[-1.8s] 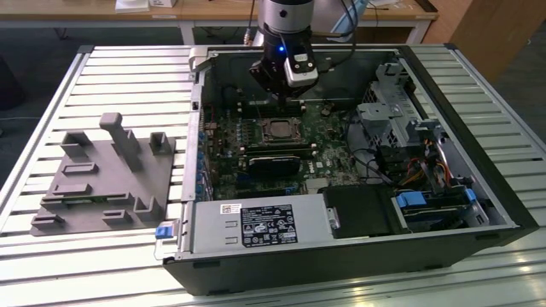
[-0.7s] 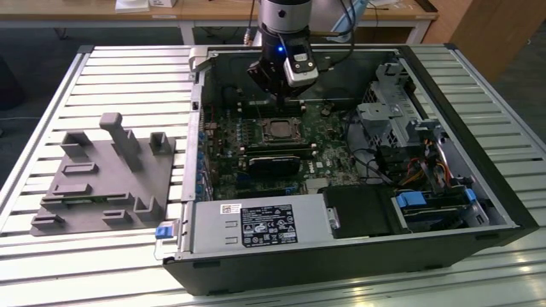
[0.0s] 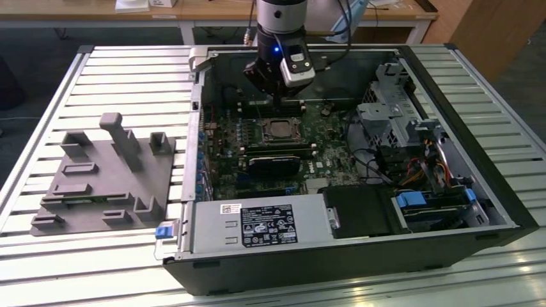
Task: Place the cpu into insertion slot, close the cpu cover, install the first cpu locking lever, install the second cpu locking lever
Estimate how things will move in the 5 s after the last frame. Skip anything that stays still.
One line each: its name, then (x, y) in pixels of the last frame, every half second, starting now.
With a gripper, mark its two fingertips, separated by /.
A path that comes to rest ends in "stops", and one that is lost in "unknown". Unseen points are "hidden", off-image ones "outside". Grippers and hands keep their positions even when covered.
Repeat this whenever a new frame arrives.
gripper: (277, 112)/(277, 112) (277, 112)/(277, 112) (277, 112)/(277, 112) (277, 112)/(276, 112) (270, 113)/(270, 113) (265, 113)/(265, 113) (258, 113)/(258, 113) (253, 114)/(252, 114) (250, 113)/(250, 113) (249, 110)/(249, 110) (249, 108)/(249, 108)

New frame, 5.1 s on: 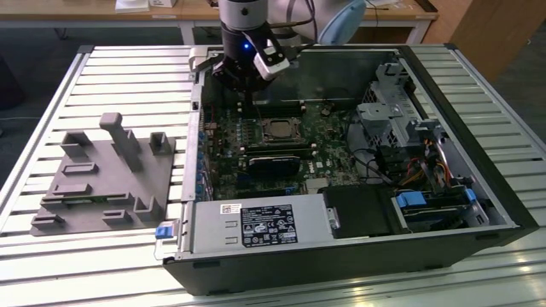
metal CPU locking lever: (258, 111) (258, 111) (259, 110) (265, 111) (274, 113) stops
gripper: (249, 108)/(249, 108) (249, 107)/(249, 107) (252, 107)/(251, 107) (257, 107)/(257, 107) (264, 106)/(264, 106) (265, 104)/(265, 104) (265, 105)/(265, 105) (266, 106)/(266, 106) (267, 108)/(267, 108) stops

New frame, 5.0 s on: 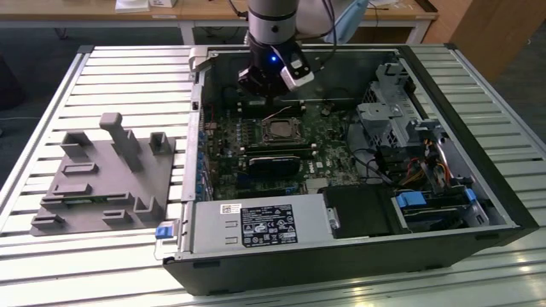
gripper: (269, 110)/(269, 110) (272, 111)/(272, 111) (274, 112)/(274, 112) (276, 112)/(276, 112) (277, 113)/(277, 113) (277, 113)/(277, 113) (279, 114)/(278, 114) (281, 114)/(280, 114) (282, 115)/(282, 115) stops

